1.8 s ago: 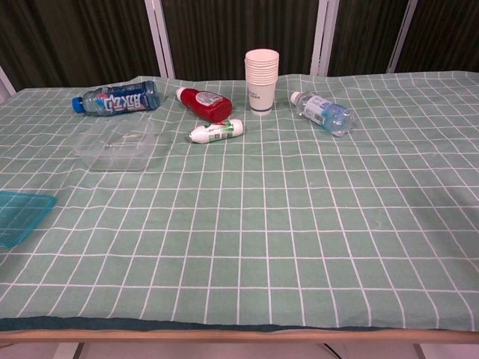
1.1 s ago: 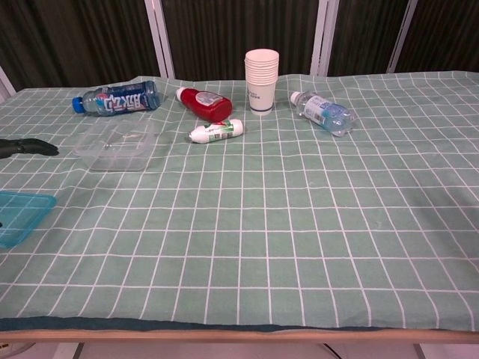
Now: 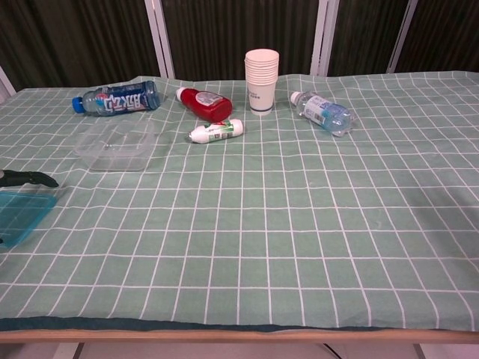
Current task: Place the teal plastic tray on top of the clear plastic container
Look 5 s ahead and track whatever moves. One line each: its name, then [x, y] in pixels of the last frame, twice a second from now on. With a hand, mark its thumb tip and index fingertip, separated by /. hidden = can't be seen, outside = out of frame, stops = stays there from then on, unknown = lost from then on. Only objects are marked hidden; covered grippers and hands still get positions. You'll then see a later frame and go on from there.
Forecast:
teal plastic tray: [7, 218] [7, 218] [6, 218] [3, 200] [11, 173] [61, 120] [102, 118] [115, 124] [123, 131] [117, 131] [111, 133]
five-fingered robot hand: [2, 242]/[58, 186] [1, 247]/[54, 193] [1, 247]/[54, 191] [0, 229]/[51, 172] [11, 201]/[59, 145] [69, 142]/[108, 95] [115, 136]/[143, 97] [128, 143]/[155, 104] [137, 151]/[163, 112] [131, 152]/[157, 114] [125, 154]/[152, 116]

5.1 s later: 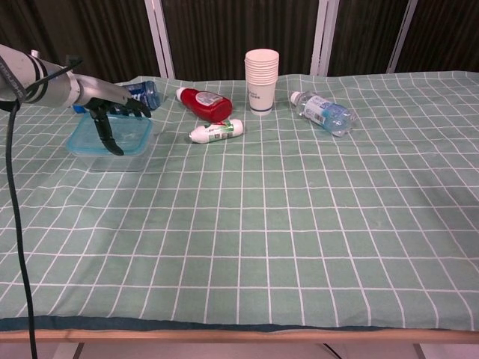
five-fingered robot hand: [123, 154]/[151, 117] [125, 156]/[153, 119] [122, 158]/[150, 119] [122, 160]/[151, 120] [123, 160]/[151, 120] stops

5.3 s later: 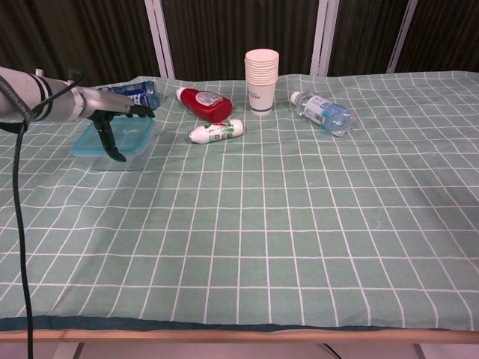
five-fingered robot hand: [126, 161]/[154, 117] [125, 161]/[153, 117] [134, 155]/[163, 110] [129, 162]/[162, 114] [129, 172]/[162, 125] [126, 175]/[158, 128] [124, 174]/[157, 127] [121, 172]/[154, 125] [116, 174]/[149, 127] [114, 174]/[148, 127] [112, 174]/[150, 125]

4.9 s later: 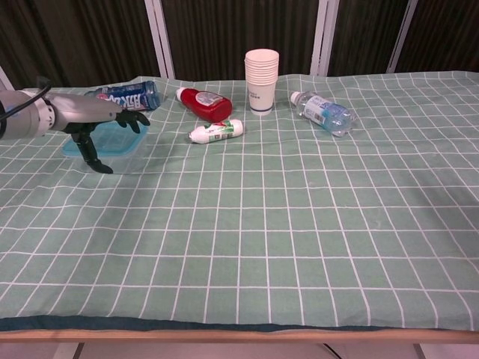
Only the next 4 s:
five-fingered robot hand: [113, 172]/[150, 124] [106, 180]/[150, 129] [97, 182]/[142, 130] [95, 188]/[141, 136] [95, 191]/[141, 139] [96, 194]/[141, 143] [93, 173]/[137, 115] [91, 142]/[132, 74] outside

